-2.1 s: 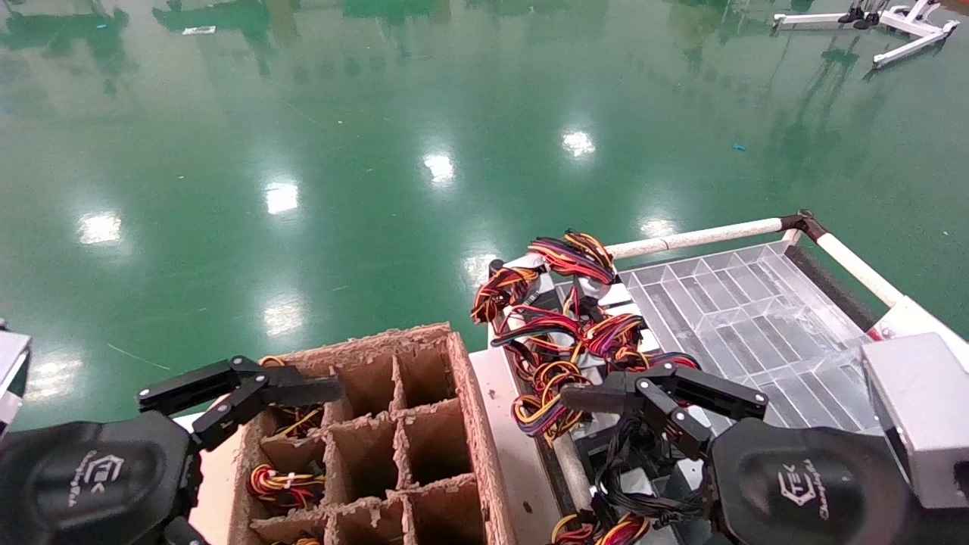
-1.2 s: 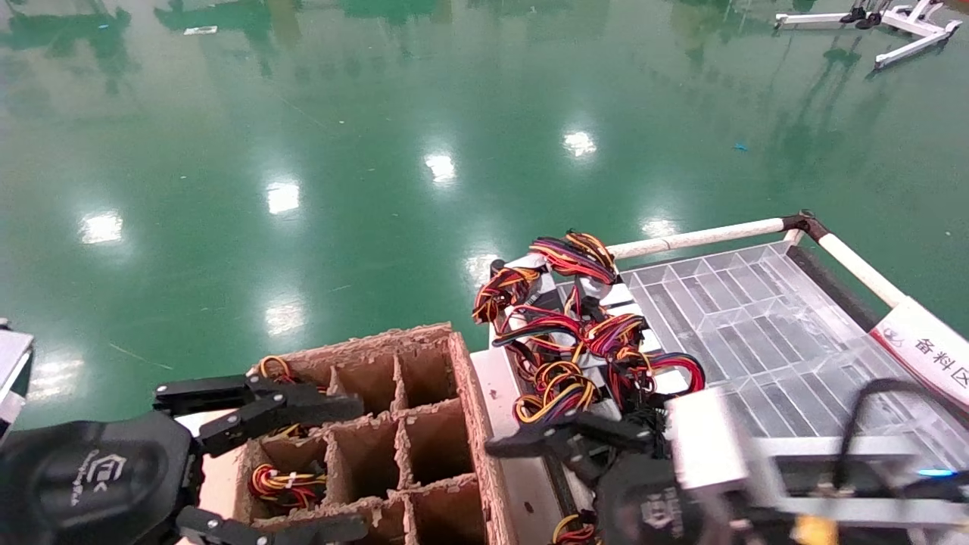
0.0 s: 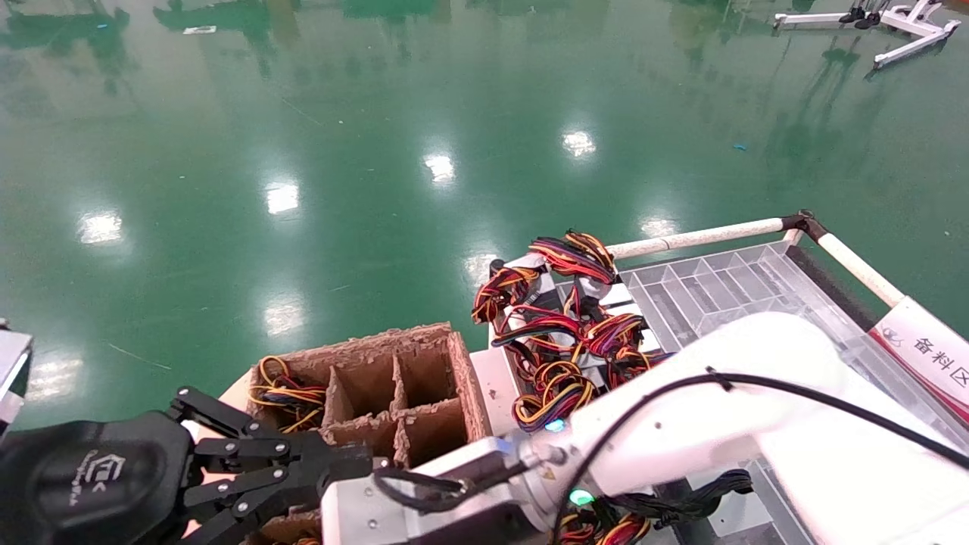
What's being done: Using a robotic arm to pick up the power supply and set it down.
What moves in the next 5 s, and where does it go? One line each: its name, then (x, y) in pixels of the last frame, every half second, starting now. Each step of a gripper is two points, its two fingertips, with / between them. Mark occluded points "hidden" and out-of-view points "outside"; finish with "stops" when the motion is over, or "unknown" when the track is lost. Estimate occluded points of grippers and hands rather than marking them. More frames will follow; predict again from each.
grey power supply with coloured cables: (304, 542) hidden hidden hidden (269, 542) (275, 531) (312, 497) (400, 417) (516, 306) (632, 196) (701, 181)
robot's left gripper: (371, 459)/(371, 450) (371, 459)/(371, 450) (370, 471)/(370, 439) (361, 508)/(361, 410) (344, 543)/(346, 390) outside/(341, 385) stops
robot's right gripper: outside/(300, 543) outside/(280, 542) outside outside outside (288, 512)/(289, 505) (339, 448)/(340, 442) (399, 357)/(401, 351) (515, 164)/(517, 159) (641, 73)/(643, 68) (716, 80)/(718, 76)

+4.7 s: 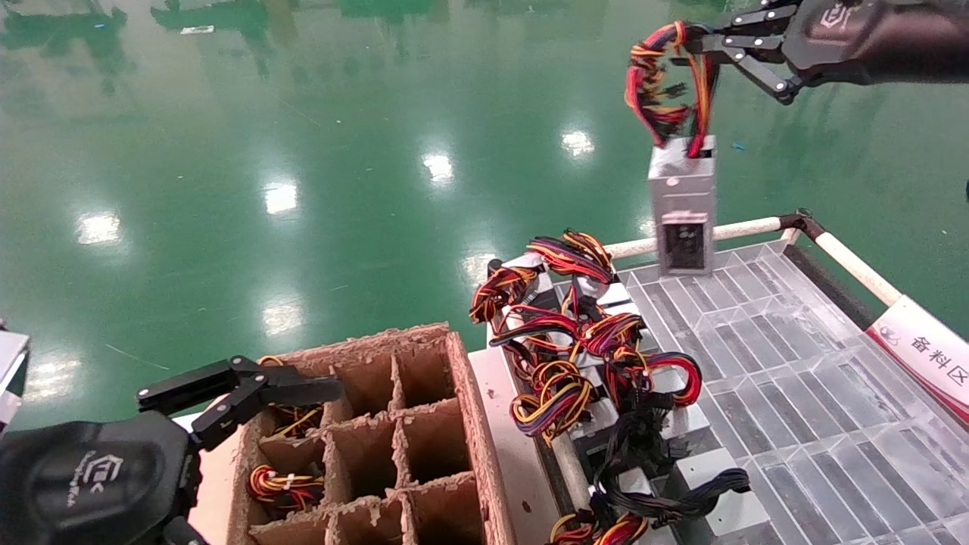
grey power supply with coloured cables: (680, 170) (715, 189) (695, 227) (656, 245) (653, 258) (662, 264) (663, 270) (655, 275) (639, 279) stops
robot's right gripper: (678, 65)/(680, 60) (725, 100)/(726, 96) (699, 149)/(700, 145) (653, 173)/(654, 170) (660, 199)/(661, 196) (681, 208)/(681, 205) (665, 218)/(665, 215) (652, 224)/(651, 221) (630, 221)/(630, 218) (636, 229)/(636, 226) (643, 232)/(642, 220)

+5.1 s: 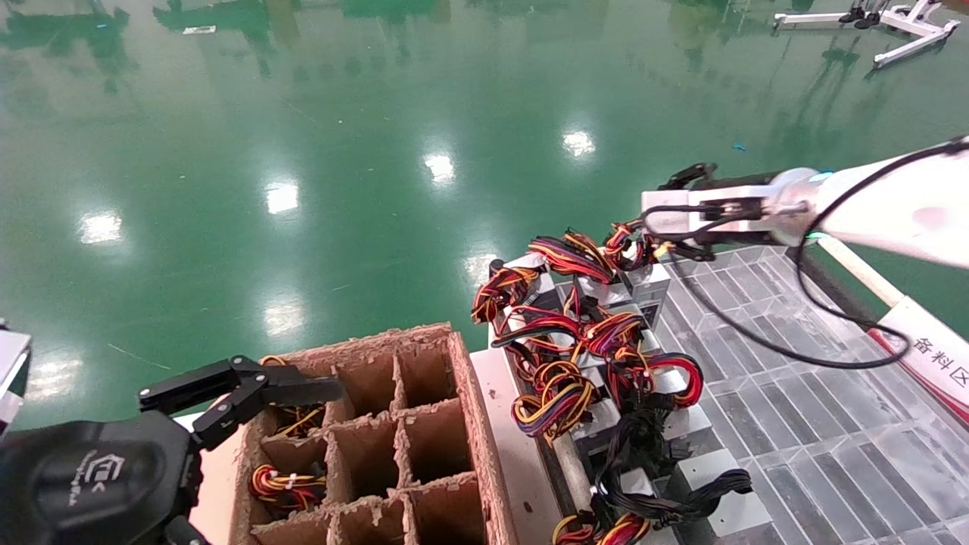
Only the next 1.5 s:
robot's right gripper: (647, 233)/(647, 217) (650, 238)/(655, 198) (592, 273)/(608, 219) (557, 305)/(581, 245)

